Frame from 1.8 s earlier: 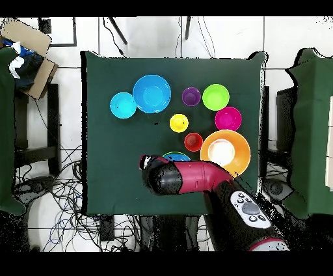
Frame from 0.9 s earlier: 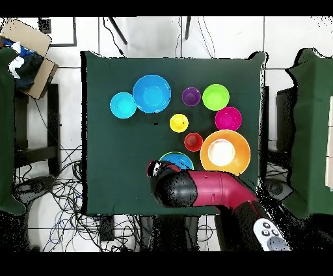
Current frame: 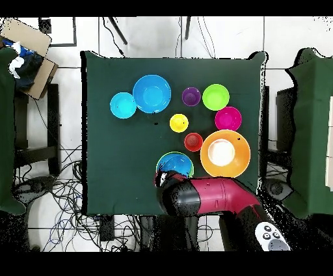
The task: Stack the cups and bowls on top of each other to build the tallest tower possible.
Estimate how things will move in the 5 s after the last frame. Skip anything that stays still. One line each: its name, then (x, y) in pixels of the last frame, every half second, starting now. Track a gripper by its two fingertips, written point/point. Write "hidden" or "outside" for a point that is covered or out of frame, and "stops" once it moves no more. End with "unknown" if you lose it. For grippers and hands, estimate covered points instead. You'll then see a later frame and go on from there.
blue bowl: (175, 171) (175, 171) (175, 171) (175, 171) (175, 171) (175, 172) (174, 172) (174, 172) (174, 173) (173, 176) (173, 177)
gripper: (165, 173)/(176, 174) (166, 179)/(176, 180) (164, 184)/(174, 184) (162, 182)/(172, 183) (162, 184)/(172, 184) (161, 183)/(171, 184) (161, 181)/(170, 182) (161, 180)/(170, 181) (159, 177)/(169, 178) (159, 175)/(168, 175) (159, 174)/(168, 175)

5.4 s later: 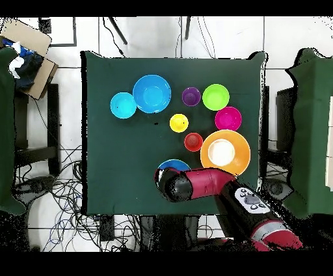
gripper: (162, 170)/(171, 171) (164, 166)/(174, 167) (165, 164)/(175, 165) (164, 164)/(174, 164) (165, 164)/(175, 164) (167, 159)/(177, 161) (162, 158)/(172, 159) (157, 159)/(167, 160) (157, 159)/(167, 160) (155, 158)/(165, 158) (150, 154)/(160, 154)

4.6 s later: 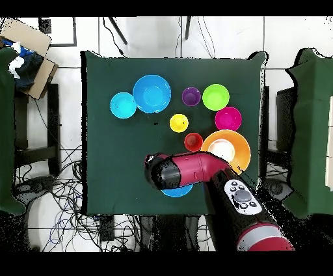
blue bowl: (152, 94) (152, 94) (152, 94) (152, 94) (152, 94) (152, 94) (152, 94) (152, 94) (153, 94) (156, 96) (158, 97)
gripper: (155, 157)/(165, 158) (149, 153)/(159, 153) (143, 147)/(154, 146) (144, 141)/(154, 141) (142, 136)/(152, 136) (138, 123)/(148, 123) (136, 109)/(146, 110) (135, 102)/(145, 103) (134, 99)/(144, 100) (137, 97)/(139, 97) (138, 95)/(138, 95)

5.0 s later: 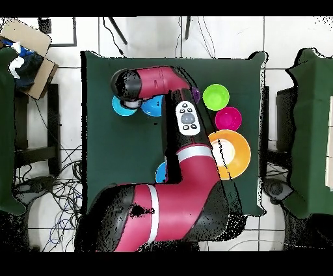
blue bowl: (158, 97) (156, 97) (154, 95) (151, 100) (149, 107) (153, 119) (163, 136) (172, 155) (176, 165) (173, 168) (172, 168)
gripper: (138, 95)/(138, 95) (136, 93)/(136, 93) (133, 90)/(133, 90) (130, 94)/(130, 94) (126, 101)/(126, 101) (131, 110)/(131, 110) (142, 129)/(142, 129) (154, 149)/(154, 149) (155, 159)/(155, 159) (153, 162)/(153, 162) (151, 164)/(151, 164)

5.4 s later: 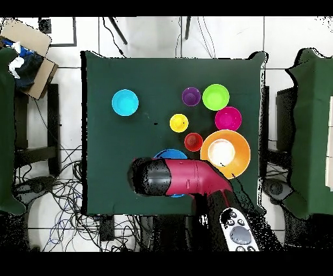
blue bowl: (171, 170) (173, 171) (177, 172) (183, 175) (180, 176) (175, 177) stops
gripper: (151, 166)/(151, 166) (152, 166)/(152, 166) (159, 167)/(159, 167) (165, 170)/(165, 170) (162, 171)/(162, 171) (156, 174)/(158, 174) (153, 175)/(164, 178) (153, 174)/(163, 176) (148, 164)/(158, 166) (146, 149)/(156, 151) (147, 147)/(157, 150)

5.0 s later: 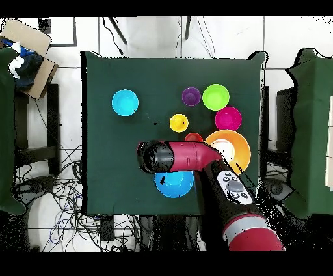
gripper: (147, 147)/(157, 150) (147, 145)/(158, 147) (154, 143)/(164, 145) (159, 142)/(170, 145) (166, 142)/(176, 146) (173, 142)/(183, 145) (172, 144)/(182, 148) (172, 147)/(182, 150) (178, 146)/(188, 149) (177, 146)/(187, 148) (181, 147)/(191, 149)

